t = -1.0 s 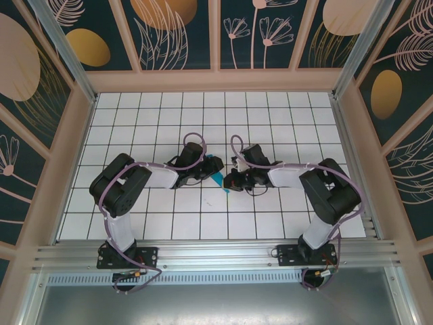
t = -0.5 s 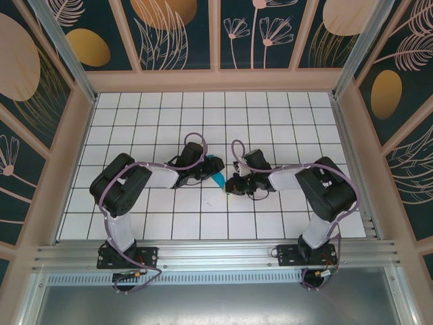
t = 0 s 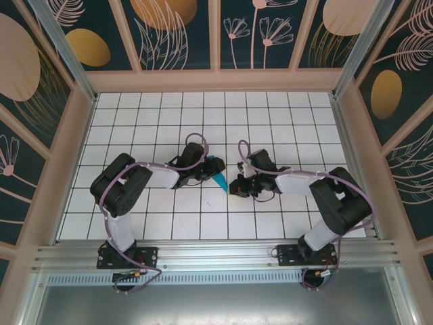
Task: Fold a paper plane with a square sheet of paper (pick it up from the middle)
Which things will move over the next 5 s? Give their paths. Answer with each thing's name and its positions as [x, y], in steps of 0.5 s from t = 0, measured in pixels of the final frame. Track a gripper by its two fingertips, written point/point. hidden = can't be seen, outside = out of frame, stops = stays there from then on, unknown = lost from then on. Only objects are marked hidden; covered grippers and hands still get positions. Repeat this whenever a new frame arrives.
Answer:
robot's left gripper: [217, 171]/[224, 167] [217, 171]/[224, 167] [217, 170]/[224, 167] [213, 165]/[221, 161] [211, 163]/[220, 159] [203, 156]/[212, 151] [184, 142]/[194, 136] [182, 165]/[191, 158] [185, 165]/[194, 159] [188, 169]/[196, 163] [189, 170]/[197, 164]
robot's right gripper: [229, 193]/[229, 193] [224, 189]/[225, 189] [225, 190]/[225, 190] [225, 189]/[225, 190] [225, 189]/[225, 190] [225, 189]/[225, 189] [223, 185]/[226, 185] [224, 173]/[229, 174] [218, 176]/[224, 177] [216, 173]/[222, 174] [212, 180]/[218, 181]

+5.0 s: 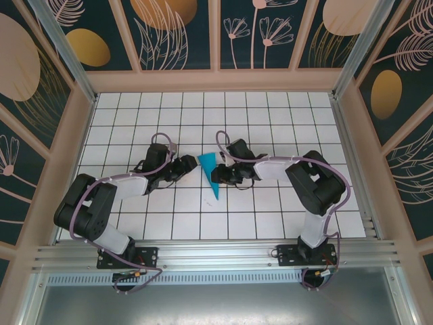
blue paper plane: [210, 171] [214, 160] [217, 160] [221, 160] [224, 160] [225, 158] [227, 156] stops
robot's left gripper: [189, 170]/[197, 164] [186, 165]/[194, 159] [183, 165]/[192, 159] [183, 165]/[192, 158] [183, 165]/[192, 159] [183, 165]/[192, 158] [180, 164]/[189, 157] [141, 150]/[163, 143] [116, 160]/[140, 155] [110, 151]/[134, 146] [113, 149]/[137, 145]
robot's right gripper: [212, 180]/[218, 181] [218, 166]/[218, 166] [227, 167]/[230, 167] [226, 168]/[230, 167] [226, 167]/[228, 166] [227, 166]/[230, 165] [219, 148]/[230, 147] [274, 121]/[295, 126] [292, 154]/[312, 157] [291, 148]/[314, 151] [291, 147]/[314, 150]

